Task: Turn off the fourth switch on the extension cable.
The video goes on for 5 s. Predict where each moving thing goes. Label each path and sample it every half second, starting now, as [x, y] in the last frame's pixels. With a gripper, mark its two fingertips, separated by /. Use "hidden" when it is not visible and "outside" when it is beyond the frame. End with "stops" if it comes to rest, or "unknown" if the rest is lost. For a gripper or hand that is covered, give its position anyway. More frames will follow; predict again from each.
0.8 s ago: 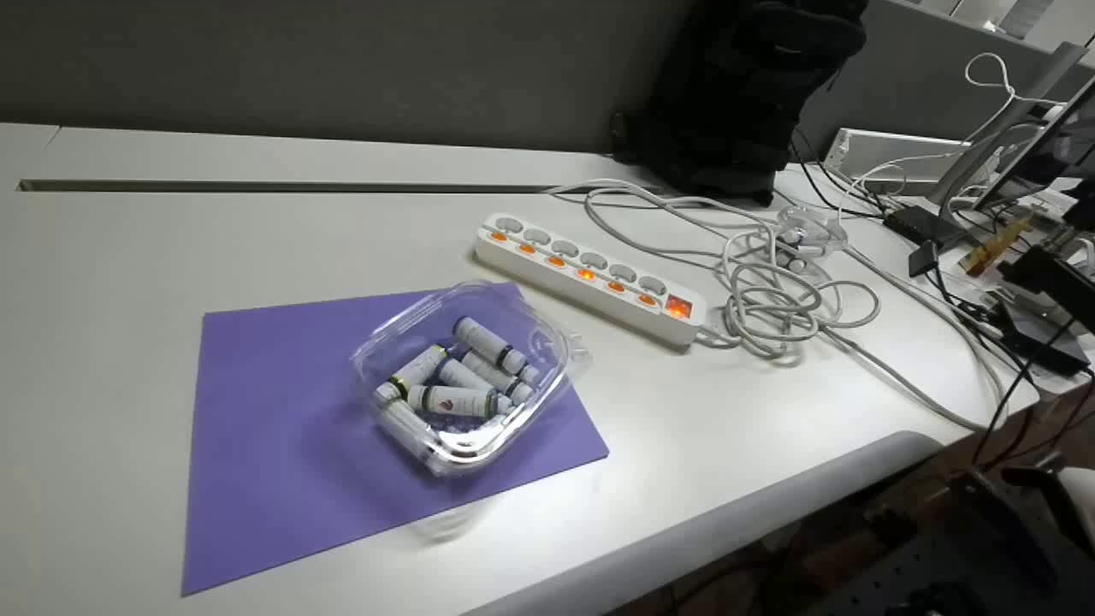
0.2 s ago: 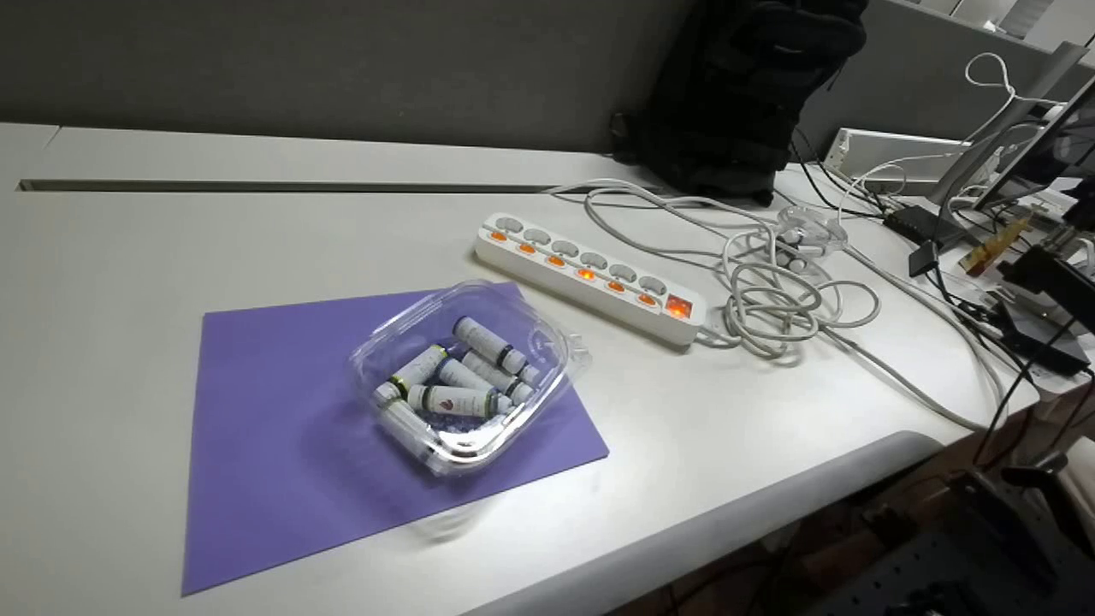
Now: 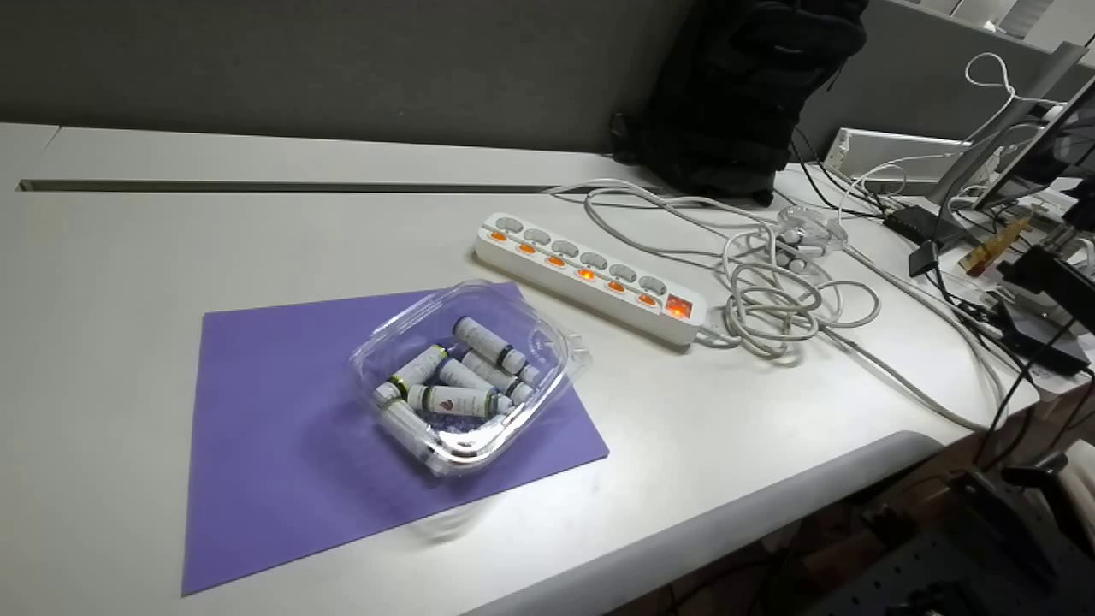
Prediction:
black robot gripper: outside outside outside outside [657, 17]/[667, 21] [650, 29]/[661, 32] [634, 68]/[644, 70] [615, 128]/[624, 129] [599, 183]/[608, 184] [592, 212]/[600, 213] [586, 238]/[594, 238]

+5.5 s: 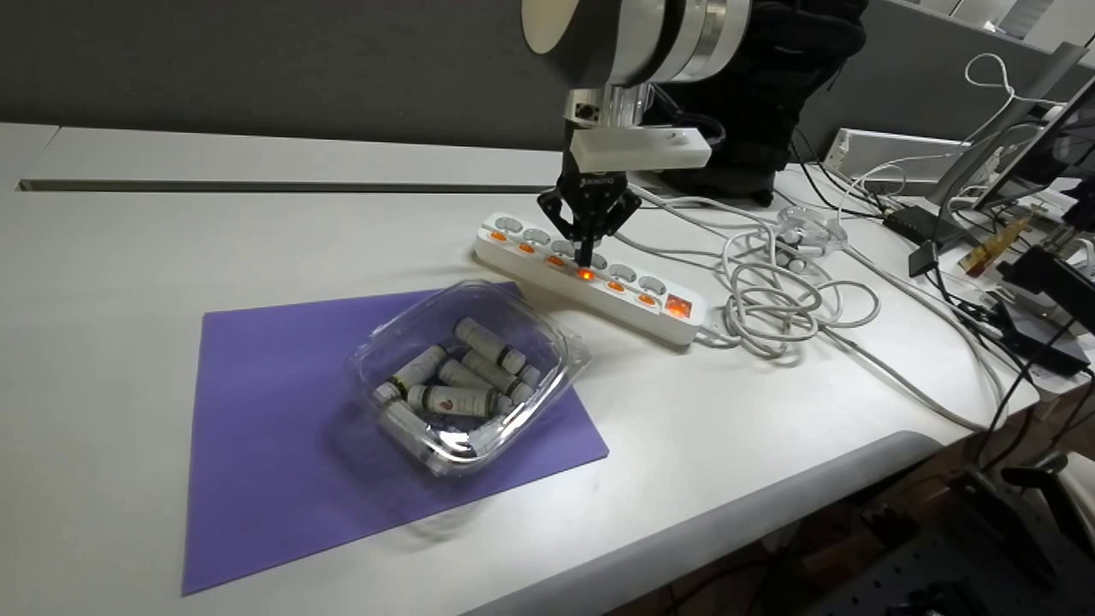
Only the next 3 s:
black robot gripper: [580, 265]/[587, 265] [580, 268]/[587, 268] [582, 277]/[589, 277] [584, 289]/[590, 289] [585, 287]/[592, 288] stops

